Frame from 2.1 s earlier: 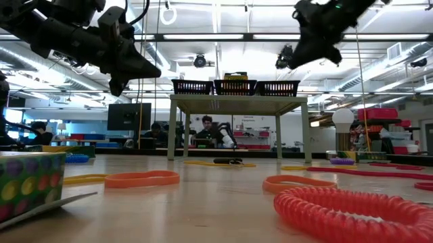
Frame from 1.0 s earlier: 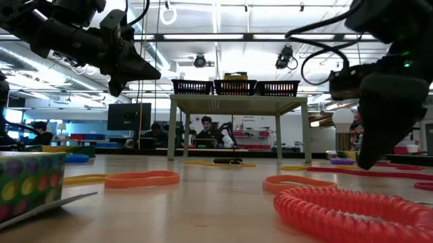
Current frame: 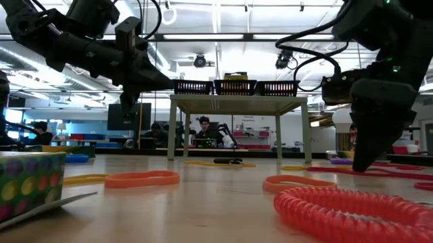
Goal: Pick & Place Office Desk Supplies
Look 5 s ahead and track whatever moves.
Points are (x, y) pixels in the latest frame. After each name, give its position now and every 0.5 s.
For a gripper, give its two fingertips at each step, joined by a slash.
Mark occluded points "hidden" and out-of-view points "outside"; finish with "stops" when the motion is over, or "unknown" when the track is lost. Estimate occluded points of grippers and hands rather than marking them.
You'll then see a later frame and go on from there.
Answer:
long red rubber band: (374, 173) (374, 173) (374, 173) (374, 173) (374, 173) (374, 173) (371, 172) (346, 159) (285, 122) (238, 89) (232, 83)
robot's left gripper: (173, 86)/(173, 85) (189, 60)/(190, 56) (190, 69)/(191, 63) (191, 70)/(192, 64) (191, 70)/(193, 64) (192, 68)/(193, 62) (191, 71)/(192, 65) (191, 71)/(192, 65) (197, 55)/(198, 48) (220, 56)/(220, 46) (229, 51)/(229, 40)
robot's right gripper: (355, 175)/(355, 175) (299, 104)/(299, 104) (352, 151)/(356, 154) (360, 178)/(362, 179) (323, 144)/(323, 144) (324, 127)/(327, 130) (341, 177)/(350, 178) (335, 168)/(336, 168) (258, 79)/(258, 79) (231, 49)/(231, 49) (230, 47)/(230, 47)

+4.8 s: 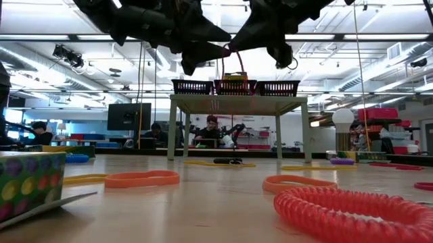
long red rubber band: (233, 84) (232, 82) (231, 80) (232, 76) (228, 73) (216, 76) (203, 80) (197, 81) (193, 81) stops
robot's left gripper: (229, 53)/(229, 39) (229, 49)/(228, 40) (222, 54)/(219, 46) (225, 50)/(224, 48) (204, 44)/(204, 44) (201, 36)/(202, 36) (198, 64)/(198, 64) (192, 58)/(192, 58) (187, 62)/(187, 62) (180, 67)/(180, 67) (188, 69)/(190, 68)
robot's right gripper: (231, 48)/(231, 48) (227, 44)/(227, 44) (226, 42)/(226, 42) (225, 39)/(225, 39) (223, 35)/(227, 46) (223, 40)/(223, 41) stops

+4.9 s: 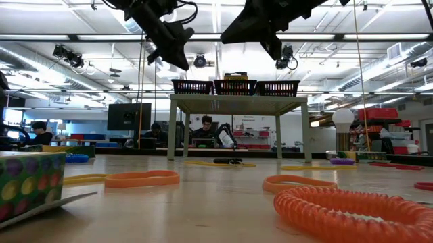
robot's left gripper: (186, 69)/(188, 68) (184, 66)/(191, 59) (180, 76)/(188, 69) (180, 79)/(188, 73) (182, 74)/(188, 68) (196, 26)/(196, 26) (131, 79)/(131, 79) (68, 123)/(69, 119) (17, 144)/(12, 143) outside (26, 143)/(26, 143)
robot's right gripper: (223, 39)/(223, 40) (221, 37)/(221, 37) (220, 33)/(220, 34) (220, 33)/(220, 34) (220, 33)/(220, 34) (249, 52)/(249, 52) (268, 68)/(268, 68) (266, 67)/(266, 67) (266, 66)/(266, 66) (264, 63)/(264, 64) (262, 60)/(262, 60)

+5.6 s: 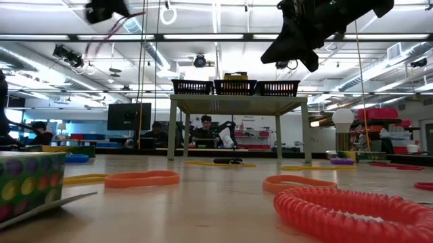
long red rubber band: (110, 35) (175, 45) (188, 76) hidden hidden hidden hidden hidden hidden hidden hidden
yellow rubber band: (319, 168) (319, 168) (319, 168) (319, 168) (319, 168) (319, 168) (319, 168) (319, 168) (308, 156) (269, 103) (232, 51)
robot's left gripper: (129, 19)/(129, 19) (183, 21)/(184, 21) (192, 73)/(193, 73) (190, 63)/(195, 58) (191, 39)/(191, 39) (169, 53)/(169, 52) (164, 61)/(164, 60) (164, 61)/(164, 60) (164, 59)/(164, 58) (177, 64)/(178, 54) (216, 53)/(219, 42)
robot's right gripper: (262, 60)/(262, 61) (260, 57)/(260, 58) (260, 58)/(260, 59) (260, 58)/(260, 59) (272, 52)/(272, 52) (315, 106)/(316, 107) (332, 155)/(330, 156) (330, 170)/(327, 170) (322, 154)/(322, 154) (251, 73)/(251, 73) (224, 31)/(224, 31)

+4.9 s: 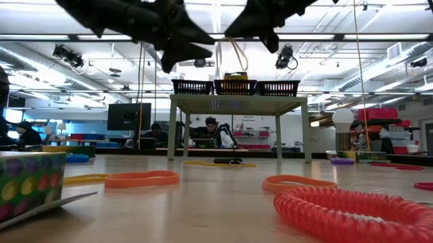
yellow rubber band: (233, 53) (227, 44) (199, 46) (190, 55) (191, 86) hidden hidden hidden hidden hidden hidden
black binder clip: (228, 161) (228, 161) (228, 161) (228, 161) (228, 161) (228, 161) (228, 161) (228, 161) (228, 161) (228, 161) (239, 106)
robot's left gripper: (211, 55)/(214, 43) (221, 39)/(221, 38) (201, 35)/(201, 35) (193, 46)/(193, 46) (193, 83)/(196, 82) (190, 64)/(196, 59) (189, 29)/(189, 29) (166, 43)/(166, 43) (160, 53)/(160, 52) (158, 46)/(158, 46) (159, 47)/(159, 47)
robot's right gripper: (226, 36)/(226, 36) (220, 23)/(220, 24) (219, 23)/(222, 32) (221, 28)/(221, 29) (221, 28)/(221, 29) (221, 29)/(221, 29) (244, 29)/(244, 29) (272, 60)/(272, 61) (249, 123)/(256, 128) (232, 154)/(243, 158) (237, 150)/(238, 150)

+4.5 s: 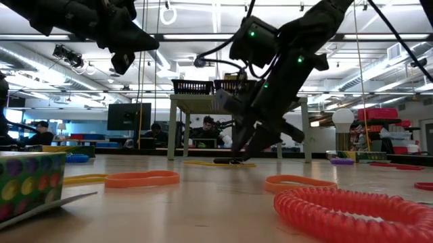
black binder clip: (228, 161) (239, 106) (249, 62) (260, 63) (271, 65) (279, 66) hidden hidden hidden hidden hidden
yellow rubber band: (84, 179) (84, 179) (84, 179) (84, 179) (84, 179) (84, 179) (84, 179) (84, 179) (83, 137) (83, 67) (125, 60)
robot's left gripper: (158, 46)/(158, 46) (159, 47)/(159, 47) (160, 51)/(160, 51) (161, 53)/(161, 53) (161, 53)/(161, 53) (157, 58)/(157, 58) (110, 110)/(110, 110) (66, 130)/(66, 121) (43, 184)/(51, 186) (79, 88)/(79, 88) (190, 17)/(190, 17)
robot's right gripper: (232, 154)/(243, 158) (237, 150)/(238, 150) (264, 50)/(265, 51) (283, 75)/(284, 75) (273, 83)/(279, 84) (286, 62)/(287, 63) (306, 78)/(307, 79) (307, 79)/(307, 79) (304, 73)/(304, 73) (300, 66)/(300, 66) (299, 66)/(299, 66)

